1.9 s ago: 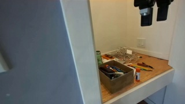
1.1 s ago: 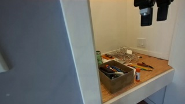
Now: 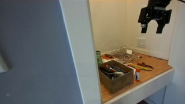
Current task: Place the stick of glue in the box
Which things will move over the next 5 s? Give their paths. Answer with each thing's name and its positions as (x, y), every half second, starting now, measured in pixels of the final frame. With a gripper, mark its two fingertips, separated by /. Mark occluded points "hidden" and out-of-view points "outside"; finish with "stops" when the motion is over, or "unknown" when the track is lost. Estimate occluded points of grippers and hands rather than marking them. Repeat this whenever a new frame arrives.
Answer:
orange and white glue stick: (138, 75) (138, 75) (138, 75) (138, 75) (138, 75) (138, 75) (138, 75) (138, 75) (138, 75) (137, 75) (135, 66)
gripper: (159, 33)/(145, 33) (153, 48)/(140, 49) (152, 55)/(139, 56) (152, 55)/(139, 56) (150, 61)/(137, 62) (149, 65)/(136, 66) (147, 68)/(134, 67) (146, 71)/(133, 70) (144, 74)/(132, 73) (140, 76)/(135, 75) (138, 70)/(134, 70)

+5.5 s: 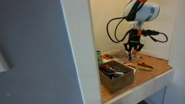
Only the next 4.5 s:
orange and white glue stick: (132, 55) (129, 56) (125, 56) (122, 57) (116, 61) (115, 65) (114, 68) stops
gripper: (134, 57)/(130, 57) (125, 54)/(121, 54) (123, 54)/(119, 54) (121, 56)/(117, 56) (116, 61)/(113, 61) (112, 64)/(109, 65) (112, 64)/(108, 65) (111, 61)/(103, 63) (121, 54)/(112, 56) (135, 47)/(125, 50)

